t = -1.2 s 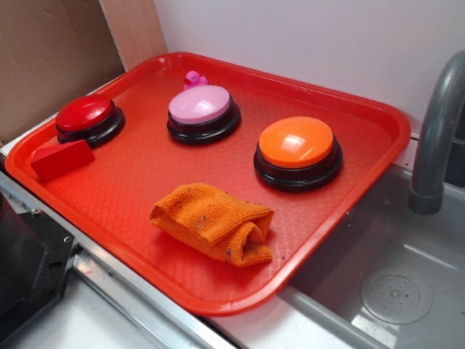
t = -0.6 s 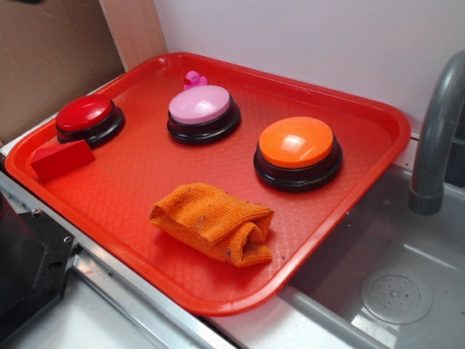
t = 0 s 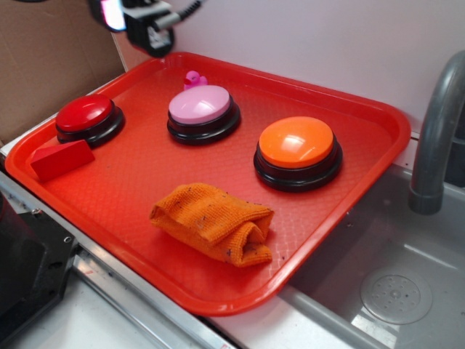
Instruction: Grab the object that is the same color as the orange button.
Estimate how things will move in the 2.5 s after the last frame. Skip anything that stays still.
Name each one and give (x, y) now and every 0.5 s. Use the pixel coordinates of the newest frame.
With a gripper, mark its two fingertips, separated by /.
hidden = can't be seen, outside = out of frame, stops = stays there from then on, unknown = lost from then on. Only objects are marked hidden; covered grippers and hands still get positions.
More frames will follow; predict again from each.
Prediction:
orange cloth: (212, 225) (212, 225) (212, 226) (212, 226) (207, 227) (194, 229)
robot's right gripper: (126, 40)/(159, 58) (171, 112)/(188, 154) (187, 189)/(165, 241) (211, 178)/(180, 217) (209, 207)/(184, 246) (182, 234)/(172, 265)

